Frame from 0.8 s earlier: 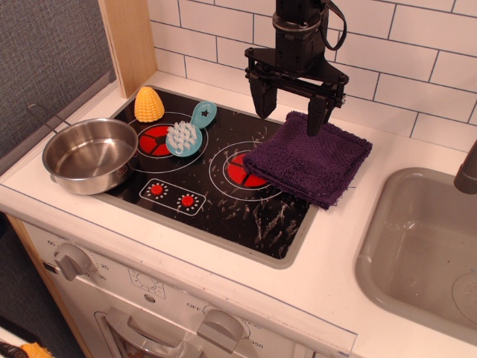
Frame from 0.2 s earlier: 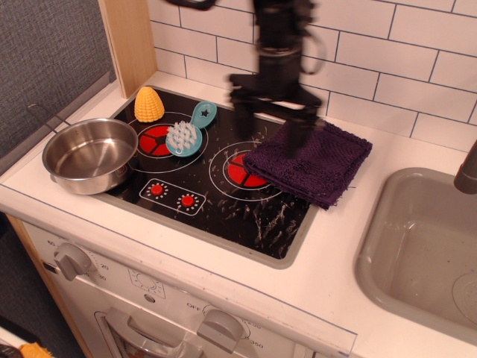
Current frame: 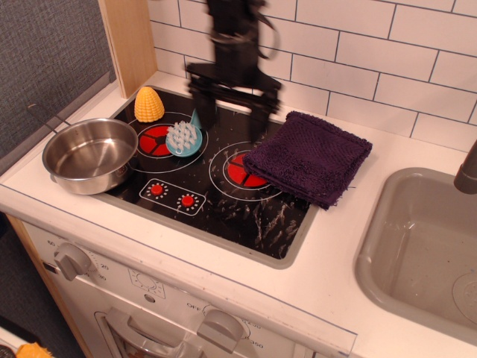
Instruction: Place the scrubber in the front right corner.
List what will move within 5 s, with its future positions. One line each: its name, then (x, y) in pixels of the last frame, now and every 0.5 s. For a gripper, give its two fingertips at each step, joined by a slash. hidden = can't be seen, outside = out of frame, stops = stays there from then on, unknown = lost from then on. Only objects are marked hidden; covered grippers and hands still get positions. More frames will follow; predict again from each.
teal scrub brush: (190, 131) (190, 131) (190, 131) (207, 130) (219, 128) (246, 113) (266, 172) (257, 208) (263, 227) (278, 246) (291, 258)
black robot gripper: (206, 128)/(255, 142) (161, 123)/(211, 133) (160, 121)/(210, 128) (179, 134)/(228, 146) (193, 139)/(228, 146) (219, 126)/(254, 135) (237, 183)/(274, 195) (228, 221)/(267, 234) (224, 233)/(275, 249) (228, 219)/(287, 239) (233, 202)/(293, 225)

